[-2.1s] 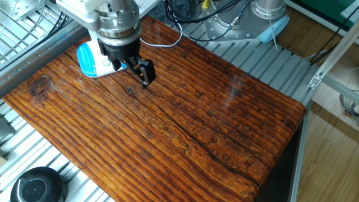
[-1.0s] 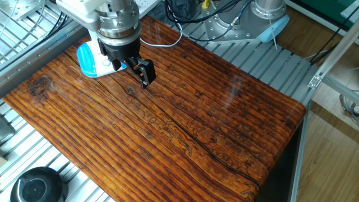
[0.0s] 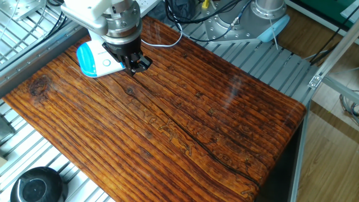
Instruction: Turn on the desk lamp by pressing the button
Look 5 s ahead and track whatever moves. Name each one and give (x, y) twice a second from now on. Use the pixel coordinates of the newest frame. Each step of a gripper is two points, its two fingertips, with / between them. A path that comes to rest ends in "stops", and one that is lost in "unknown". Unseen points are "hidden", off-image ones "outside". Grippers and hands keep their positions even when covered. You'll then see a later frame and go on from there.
gripper: (131, 70)/(131, 70) (131, 70)/(131, 70) (131, 70)/(130, 70) (128, 70)/(128, 69) (127, 66)/(127, 66) (127, 65)/(126, 65) (129, 66)/(129, 65) (129, 70)/(128, 70) (122, 74)/(121, 74) (110, 68)/(109, 68) (108, 65)/(108, 65)

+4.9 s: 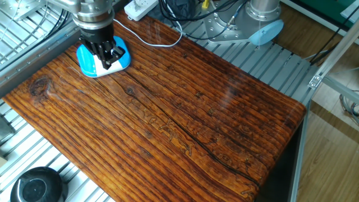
gripper: (108, 66)/(107, 65) (109, 64)/(109, 64) (104, 68)/(104, 68) (103, 73)/(102, 73) (103, 82)/(102, 82) (103, 94)/(103, 93) (111, 92)/(111, 91) (120, 81)/(120, 80) (118, 74)/(118, 74) (115, 67)/(115, 67) (108, 63)/(108, 63)

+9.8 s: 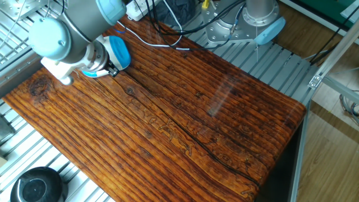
gripper: (110, 64)/(110, 64) (110, 64)/(110, 64) (113, 64)/(112, 64) (109, 54)/(109, 53) (104, 46)/(104, 46) (104, 52)/(104, 51) (106, 56)/(106, 56) (106, 60)/(106, 60) stops

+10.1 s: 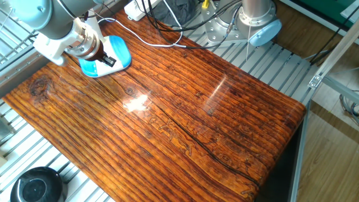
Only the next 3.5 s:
gripper: (109, 62)/(109, 62) (108, 60)/(108, 60) (109, 61)/(109, 61) (112, 64)/(112, 64) (114, 71)/(113, 71) (118, 79)/(118, 78) (122, 83)/(122, 83) (123, 87)/(123, 87)

